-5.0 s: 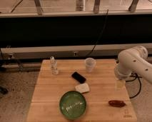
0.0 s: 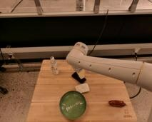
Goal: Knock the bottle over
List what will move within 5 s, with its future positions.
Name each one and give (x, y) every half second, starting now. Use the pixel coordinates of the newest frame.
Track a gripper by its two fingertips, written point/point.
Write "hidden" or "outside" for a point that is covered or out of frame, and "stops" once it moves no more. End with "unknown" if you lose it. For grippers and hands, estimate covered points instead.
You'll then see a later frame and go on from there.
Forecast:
robot's right gripper: (81, 76)/(72, 62) (78, 75)/(68, 62) (74, 75)/(65, 62) (70, 74)/(62, 63) (66, 72)/(61, 65) (61, 69)/(61, 68) (59, 68)/(58, 67) (58, 67)/(57, 67) (56, 67)/(55, 66) (54, 67)/(54, 67) (53, 67)/(53, 67)

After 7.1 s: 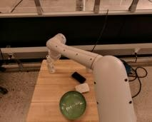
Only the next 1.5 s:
small clear plastic bottle: (51, 64) (47, 63) (44, 61) hidden
robot's right gripper: (52, 61)/(52, 60) (47, 59)/(47, 59) (42, 57)/(41, 56) (38, 55)/(37, 54)

